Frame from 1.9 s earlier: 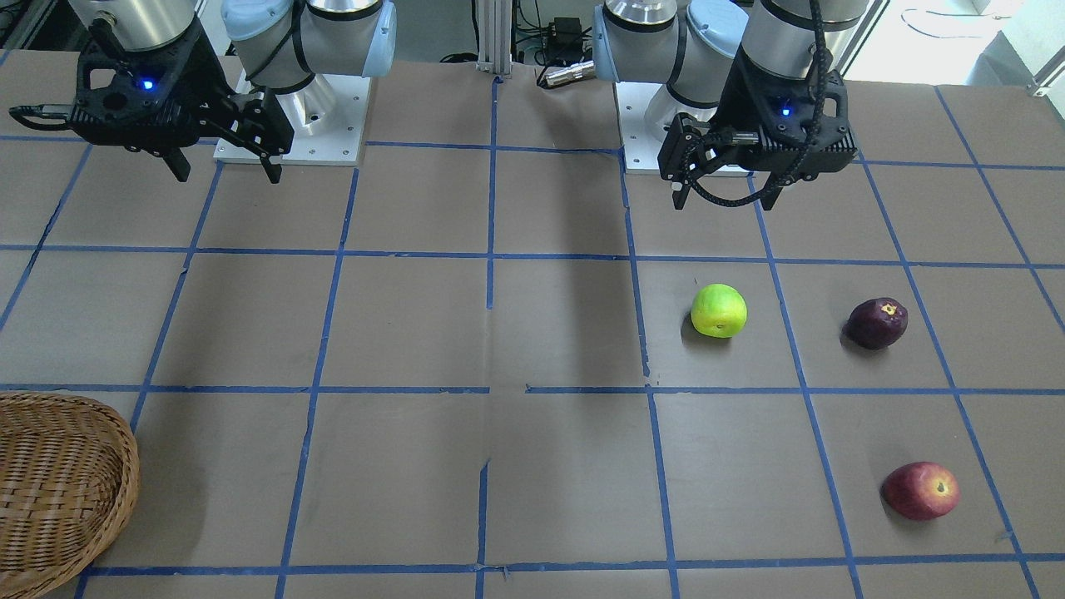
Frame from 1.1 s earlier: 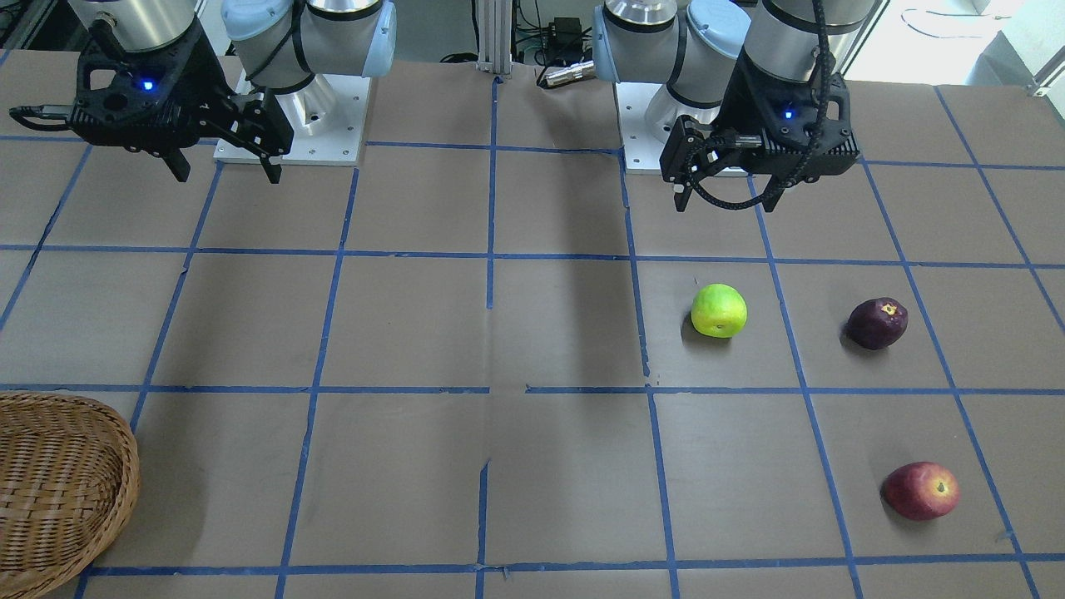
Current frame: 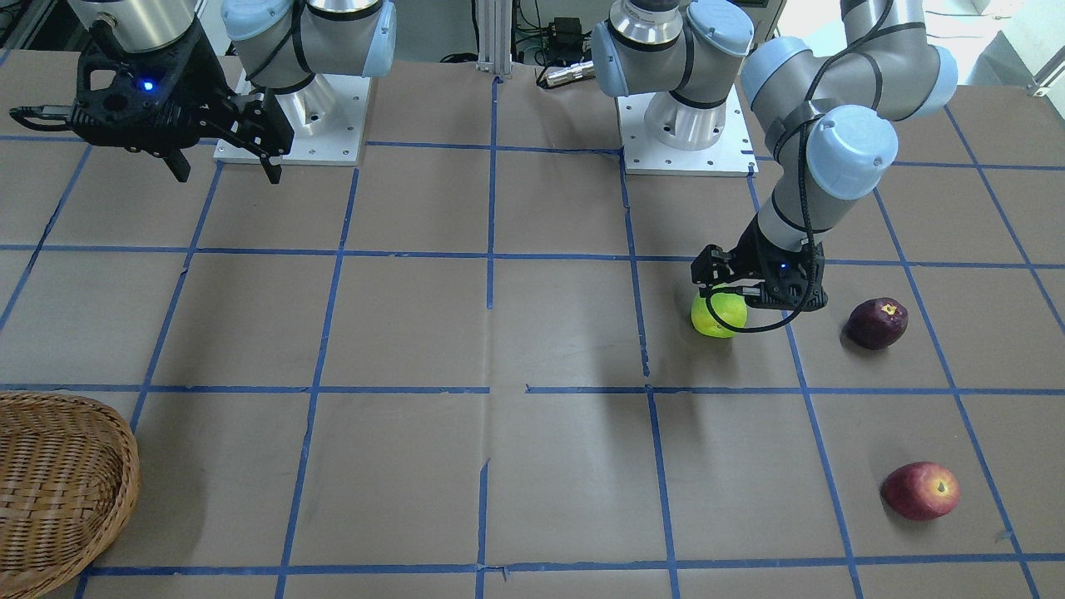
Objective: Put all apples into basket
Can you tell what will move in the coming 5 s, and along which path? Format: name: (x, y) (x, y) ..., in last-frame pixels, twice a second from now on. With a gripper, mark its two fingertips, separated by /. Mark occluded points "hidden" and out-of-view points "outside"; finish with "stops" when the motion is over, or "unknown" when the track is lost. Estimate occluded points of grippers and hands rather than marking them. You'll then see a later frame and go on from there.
green apple: (719, 311) (719, 311) (719, 311) (706, 315) (659, 327) (613, 339) (541, 356) (517, 365) (494, 375) (484, 379) (484, 379)
robot's left gripper: (761, 296)/(702, 293) (745, 311)/(690, 303) (744, 319)/(689, 311) (742, 323)/(694, 319) (712, 326)/(665, 337) (619, 335)/(575, 356) (550, 351)/(505, 374) (521, 361)/(477, 385) (530, 356)/(476, 379) (634, 346)/(575, 362) (796, 328)/(731, 332)
robot's right gripper: (276, 180)/(192, 179) (276, 180)/(192, 179) (276, 180)/(192, 179) (276, 181)/(192, 179) (278, 180)/(195, 179) (275, 183)/(193, 182) (277, 189)/(195, 188) (282, 212)/(203, 211) (283, 232)/(204, 231) (332, 285)/(256, 291) (431, 334)/(362, 350)

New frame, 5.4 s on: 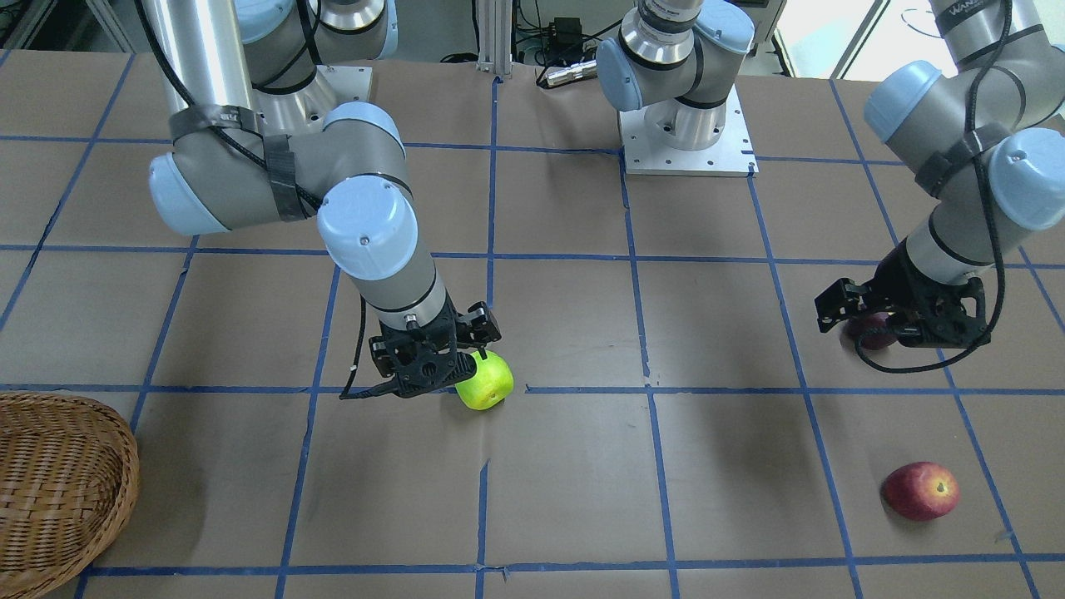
green apple: (484, 379) (484, 379) (484, 380) (480, 385) (338, 404) (168, 426) hidden hidden hidden hidden hidden
dark purple apple: (877, 323) (877, 323) (877, 323) (877, 323) (856, 324) (820, 327) (727, 336) (634, 345) (554, 356) (496, 369) (495, 370)
robot's left gripper: (887, 331)/(826, 329) (916, 328)/(858, 318) (914, 325)/(860, 313) (896, 335)/(846, 323) (890, 332)/(845, 324) (838, 334)/(791, 331) (740, 333)/(691, 341) (628, 341)/(581, 357) (535, 351)/(490, 367) (515, 361)/(471, 380) (550, 359)/(497, 379)
robot's right gripper: (486, 354)/(425, 374) (506, 356)/(449, 377) (511, 364)/(456, 385) (506, 375)/(456, 394) (455, 386)/(399, 401) (193, 423)/(127, 420) (24, 449)/outside outside outside outside (14, 432)/outside

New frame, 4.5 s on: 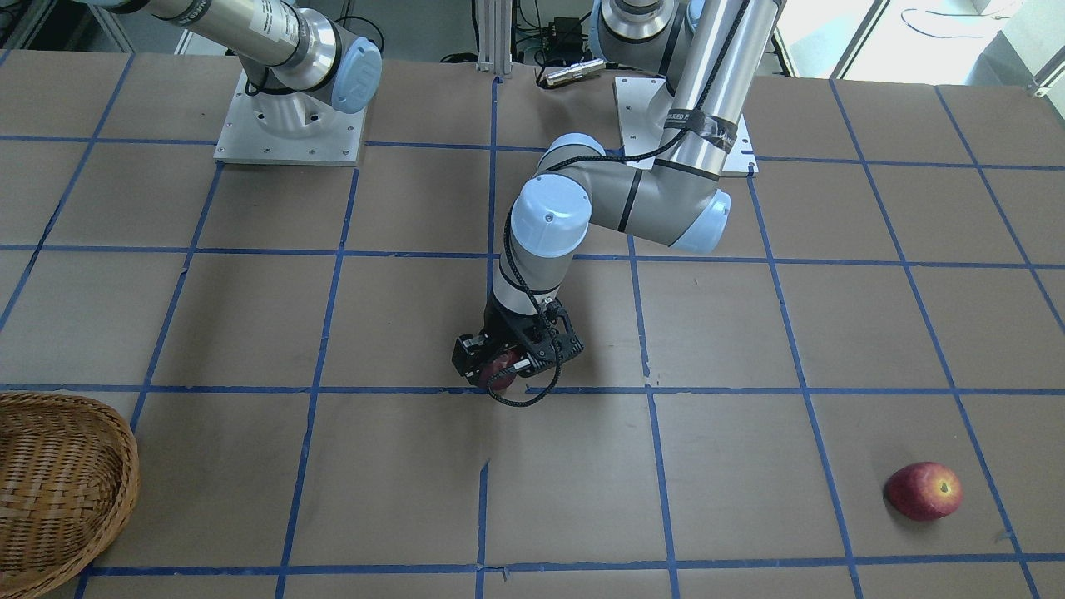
dark purple apple: (496, 369) (495, 370) (495, 371) (494, 371) (494, 371) (494, 372) (494, 374) (494, 376) (475, 382) (377, 400) (221, 426)
robot's left gripper: (515, 361)/(471, 379) (548, 359)/(494, 379) (663, 354)/(606, 373) (820, 380)/(758, 384) (935, 443)/(862, 439) (969, 467)/(903, 463) (976, 482)/(911, 479) (980, 493)/(916, 485) (964, 489)/(905, 482) (951, 489)/(903, 483) (950, 488)/(902, 483)
robot's right gripper: outside (10, 433)/outside (223, 406)/(136, 413) (432, 367)/(359, 365) (522, 364)/(459, 357) (529, 373)/(468, 365) (520, 368)/(461, 359) (520, 373)/(465, 364) (515, 382)/(467, 375) (381, 404)/(325, 391) (118, 439)/(52, 431)

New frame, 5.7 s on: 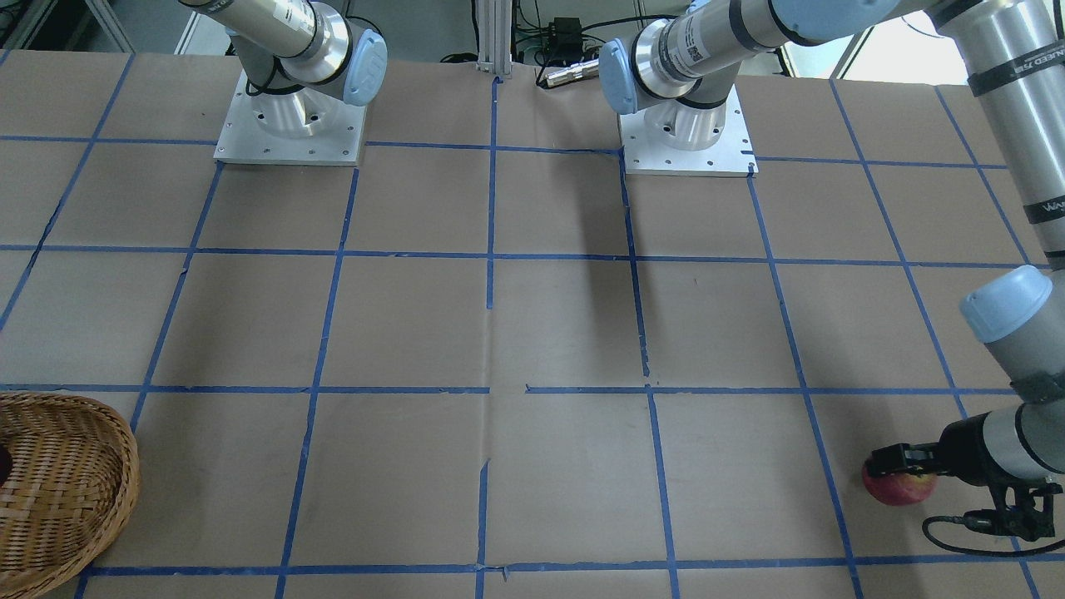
dark purple apple: (0, 464) (2, 469) (3, 475) (0, 486) stops
red apple: (900, 478) (800, 443) (695, 411) (550, 394) (518, 387) (498, 383) stops
robot's left gripper: (906, 467)/(860, 466) (820, 420)/(775, 426) (714, 395)/(667, 409) (580, 379)/(531, 395) (520, 368)/(473, 384) (524, 360)/(468, 379) (547, 330)/(485, 343) (626, 258)/(556, 262) (708, 193)/(636, 201) (725, 190)/(650, 190) (731, 197)/(654, 189)
robot's right gripper: outside (14, 478)/outside (15, 480)/outside (10, 482)/outside (28, 428)/outside (121, 407)/(37, 412) (213, 388)/(130, 398) (364, 364)/(286, 368) (466, 352)/(397, 347) (524, 367)/(463, 356) (532, 380)/(474, 368)

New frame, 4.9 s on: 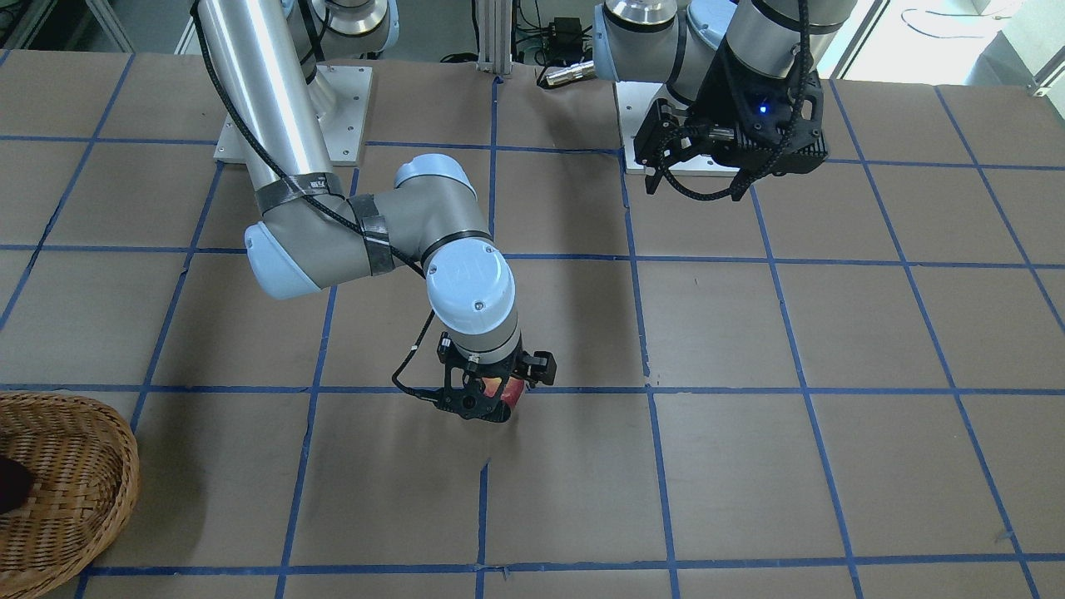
red apple: (498, 383) (496, 389) (478, 395) (306, 408) (151, 424) (63, 457) (42, 478) (43, 489) (48, 498) stops
robot's right gripper: (532, 378)/(474, 366) (527, 384)/(473, 372) (519, 389)/(471, 378) (405, 400)/(348, 383) (185, 424)/(118, 410) (81, 471)/(15, 464) (77, 483)/(16, 477) (83, 483)/(23, 477) (78, 477)/(4, 470) (95, 366)/(5, 361) (227, 232)/(134, 226)

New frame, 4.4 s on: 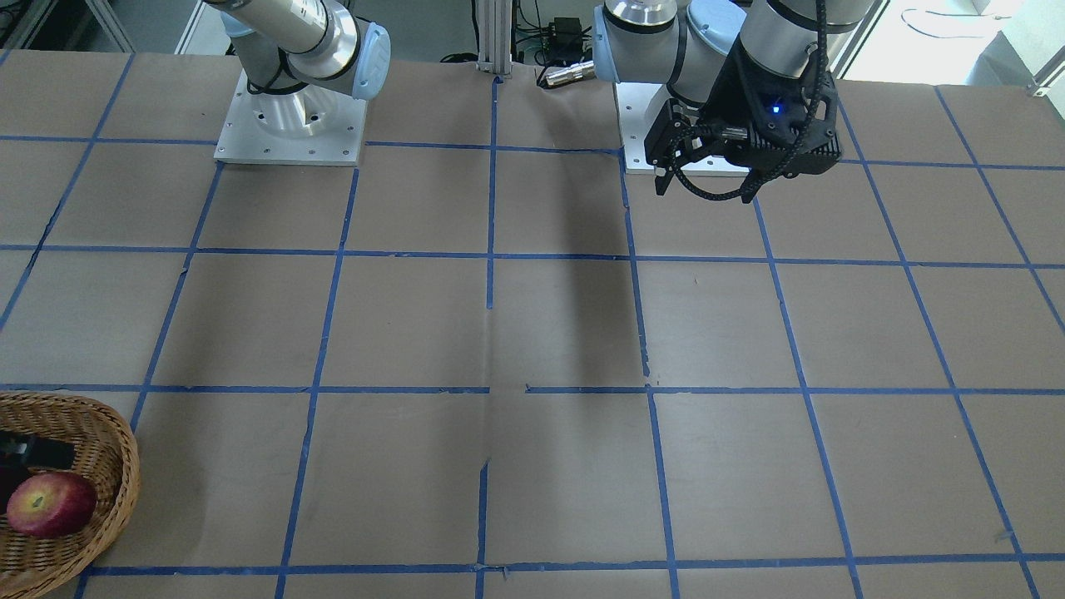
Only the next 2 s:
robot's right gripper: (72, 416)/outside (192, 262)/(98, 255) (266, 202)/(179, 198) (285, 207)/(202, 205) (287, 204)/(203, 203)

